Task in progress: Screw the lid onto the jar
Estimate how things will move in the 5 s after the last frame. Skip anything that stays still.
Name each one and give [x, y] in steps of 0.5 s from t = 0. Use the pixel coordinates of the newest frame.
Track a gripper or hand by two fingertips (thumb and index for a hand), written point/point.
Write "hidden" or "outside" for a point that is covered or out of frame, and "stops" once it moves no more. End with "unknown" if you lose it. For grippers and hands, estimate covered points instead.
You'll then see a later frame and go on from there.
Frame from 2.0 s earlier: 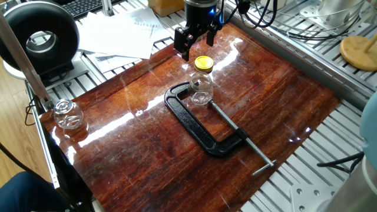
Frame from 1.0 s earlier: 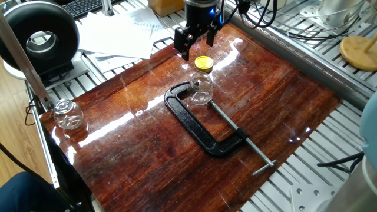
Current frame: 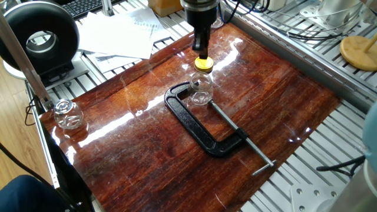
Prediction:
gripper: [203, 58]/[204, 57] [206, 44]/[206, 44] [203, 45]/[203, 45] [203, 47]/[203, 46] [207, 44]/[207, 44] [207, 45]/[207, 45] [210, 45]/[210, 45] [205, 42]/[205, 42] [200, 37]/[200, 37] [204, 46]/[202, 35] [207, 54]/[203, 43]

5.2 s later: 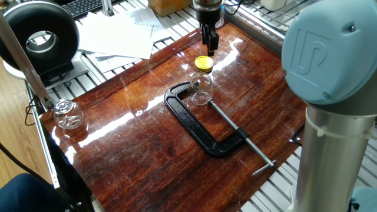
gripper: [210, 55]/[205, 45] [211, 55]/[209, 48] [212, 57]/[209, 47] [209, 59]/[205, 48] [206, 63]/[201, 51] [205, 68]/[197, 54] [205, 70]/[196, 57] [207, 71]/[197, 58] [208, 71]/[199, 58] stops

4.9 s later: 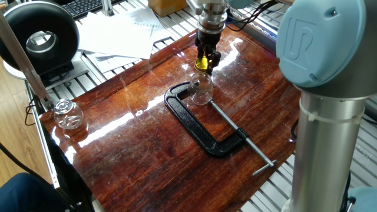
gold metal lid: [204, 64] [205, 63] [206, 61] [211, 55] [213, 53] [210, 54] [208, 55] [206, 55] [205, 55] [203, 64] [202, 71]
round clear glass jar: [68, 114] [68, 114] [68, 114] [68, 114] [69, 111] [72, 102] stops
hand on the left: outside outside outside outside [44, 157]/[56, 138] [71, 140]/[80, 124] [79, 142]/[83, 135] [84, 143]/[84, 139] [86, 143]/[84, 137] [85, 143]/[84, 138] [104, 146]/[105, 140]
hand on the right: outside outside outside outside outside outside [75, 204]/[86, 200] [104, 197]/[113, 193] [126, 194]/[133, 190] [125, 196]/[132, 191] [126, 185]/[134, 181]
gripper: [208, 71]/[200, 60] [208, 71]/[201, 60] [210, 67]/[204, 57] [214, 60]/[210, 51] [214, 60]/[212, 51] [206, 61]/[208, 53] [203, 61]/[207, 55] [203, 59]/[208, 53] [202, 59]/[207, 52] [199, 71]/[204, 64] [200, 81]/[204, 73]

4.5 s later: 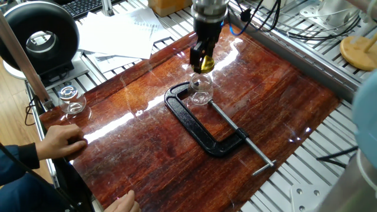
gold metal lid: [203, 64] [202, 71] [202, 78] stops
hand on the left: [85, 143]/[84, 138] [104, 146]/[105, 140] [122, 150]/[125, 142] [139, 139]/[142, 131] [158, 123]/[160, 116] [163, 116]/[167, 106] [188, 96]/[187, 76] [189, 97]/[192, 78] stops
hand on the right: [125, 196]/[132, 191] [126, 185]/[134, 181] [127, 175]/[135, 171] [140, 153]/[149, 150] [162, 127]/[172, 123] [183, 122]/[198, 116] [191, 102]/[211, 98] [193, 95]/[212, 90] stops
gripper: [199, 70]/[205, 63] [200, 80]/[204, 73] [200, 85]/[204, 77] [201, 85]/[204, 78] [201, 84]/[204, 77] [200, 84]/[203, 77] [199, 84]/[202, 77] [199, 86]/[202, 78] [198, 87]/[203, 73] [196, 88]/[202, 70] [196, 88]/[202, 69]

